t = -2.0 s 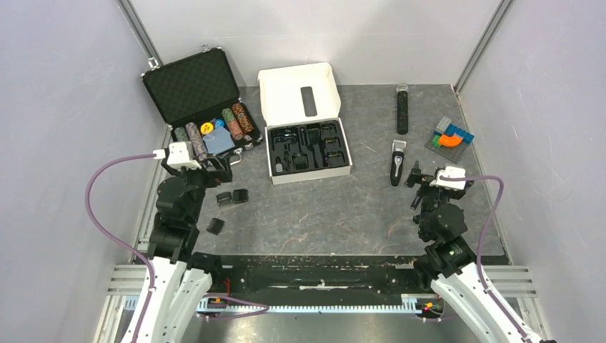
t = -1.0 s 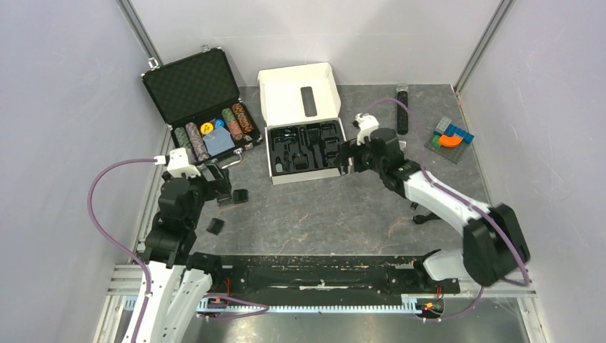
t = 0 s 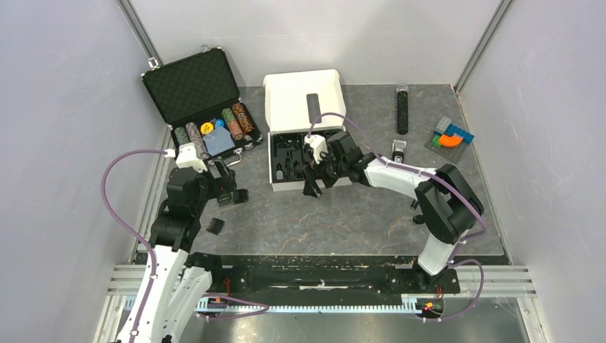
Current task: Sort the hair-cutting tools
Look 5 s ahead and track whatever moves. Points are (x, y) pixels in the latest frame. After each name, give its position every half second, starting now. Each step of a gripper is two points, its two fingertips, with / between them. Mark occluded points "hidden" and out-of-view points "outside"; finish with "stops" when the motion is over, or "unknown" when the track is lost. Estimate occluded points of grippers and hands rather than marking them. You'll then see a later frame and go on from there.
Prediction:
white box with black tray: (307, 130) (317, 147) stops
black clipper comb guard: (224, 199) (224, 199) (224, 199) (224, 199) (224, 199) (224, 199) (224, 198) (226, 198) (241, 190) (278, 188) (291, 178)
robot's left gripper: (206, 178)/(232, 171) (206, 178)/(232, 171) (213, 186)/(238, 176) (208, 199)/(228, 187) (213, 202)/(230, 193) (215, 204)/(230, 196) (215, 202)/(230, 195) (219, 202)/(232, 196) (235, 185)/(247, 178) (272, 184)/(283, 183) (282, 174)/(294, 172)
robot's right gripper: (304, 193)/(318, 177) (317, 219)/(329, 201) (325, 191)/(343, 170) (338, 181)/(361, 164) (343, 176)/(368, 161) (345, 177)/(370, 163) (345, 177)/(370, 163) (345, 176)/(370, 163) (335, 182)/(358, 166) (320, 187)/(338, 170) (317, 191)/(331, 173)

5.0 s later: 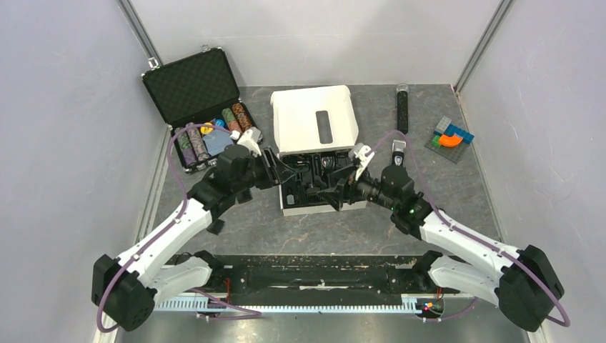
black clipper comb guard: (292, 177) (302, 171) (306, 170) (308, 170) (321, 168) (328, 173) (328, 173) (335, 160) (343, 158) (346, 162) (347, 161)
robot's left gripper: (283, 174)/(294, 171) (295, 170)/(303, 161) (302, 167)/(308, 158) (303, 167)/(309, 158) (292, 168)/(306, 161) (304, 166)/(319, 172) (307, 157)/(316, 169) (289, 160)/(306, 169) (256, 155)/(281, 163) (248, 154)/(273, 162) (247, 154)/(273, 162)
robot's right gripper: (317, 192)/(331, 174) (309, 190)/(319, 173) (303, 179)/(311, 167) (305, 169)/(306, 168) (321, 166)/(321, 166) (330, 167)/(330, 167) (328, 172)/(328, 172) (340, 158)/(341, 158) (347, 158)/(347, 158) (348, 161)/(348, 161) (348, 161)/(353, 161)

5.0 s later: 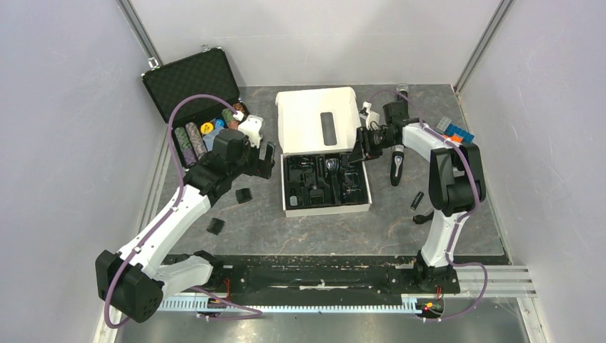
robot's left gripper: (247, 154)/(273, 162) (247, 155)/(273, 163) (244, 161)/(269, 169) (244, 162)/(269, 170) (243, 163)/(268, 170) (238, 169)/(264, 173) (228, 190)/(248, 186) (228, 200)/(238, 193) (231, 196)/(237, 188) (236, 199)/(241, 192) (240, 197)/(242, 195)
robot's right gripper: (349, 160)/(354, 160) (348, 153)/(352, 151) (346, 154)/(351, 152) (347, 159)/(351, 158) (346, 158)/(351, 156) (352, 151)/(362, 146) (355, 172)/(370, 164) stops

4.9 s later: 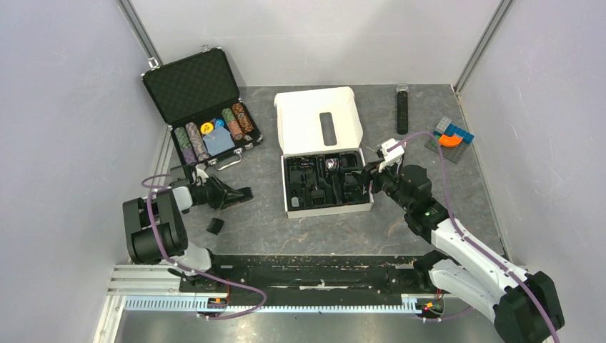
black clipper comb guard: (244, 194) (247, 189) (254, 180) (271, 175) (277, 180) (278, 181) (278, 181) (278, 180) hidden hidden hidden
robot's left gripper: (239, 198)/(242, 194) (241, 190)/(241, 190) (249, 182)/(249, 182) (265, 179)/(265, 179) (271, 183)/(271, 183) (271, 184)/(271, 184) (271, 184)/(271, 184) (271, 184)/(271, 184) (265, 184)/(274, 181) (252, 186)/(266, 184) (240, 187)/(258, 185)
robot's right gripper: (352, 171)/(367, 163) (350, 172)/(365, 164) (335, 185)/(345, 170) (309, 198)/(312, 178) (285, 190)/(285, 172) (280, 187)/(280, 170) (279, 190)/(279, 172) (278, 188)/(278, 174) (289, 187)/(289, 175) (337, 170)/(337, 159) (353, 180)/(352, 170)

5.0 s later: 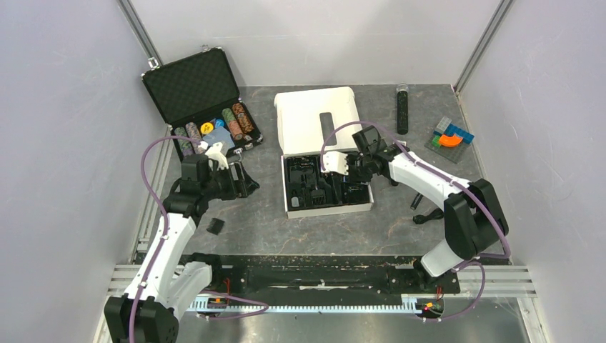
robot's right gripper: (353, 180)/(353, 170) (355, 180)/(354, 170) (355, 183)/(353, 165) (347, 161)/(351, 146) (351, 169)/(360, 162) (350, 174)/(356, 170) (351, 173)/(355, 170) (347, 164)/(353, 160) (348, 169)/(350, 167) (348, 171)/(351, 169) (349, 163)/(354, 159)

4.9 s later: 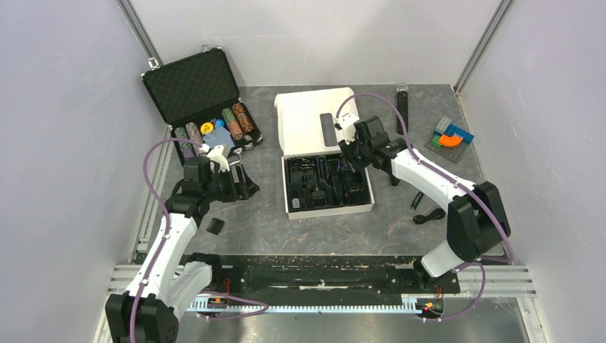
black clipper comb guard: (216, 226) (216, 226) (216, 226) (216, 226) (216, 226) (216, 226) (216, 226) (219, 214) (253, 187) (288, 191) (331, 194)
robot's left gripper: (240, 189)/(258, 188) (240, 189)/(258, 187) (240, 189)/(258, 187) (228, 197)/(245, 192) (203, 225)/(221, 208) (206, 235)/(219, 217) (211, 231)/(220, 219) (213, 219)/(223, 208) (242, 186)/(256, 184) (286, 183)/(297, 190) (334, 181)/(342, 192)
robot's right gripper: (348, 163)/(353, 160) (351, 176)/(357, 173) (349, 176)/(356, 172) (342, 163)/(355, 155) (341, 172)/(364, 156) (337, 172)/(360, 155) (337, 173)/(360, 155) (338, 173)/(360, 156) (333, 179)/(353, 161) (336, 178)/(358, 162) (369, 171)/(398, 164)

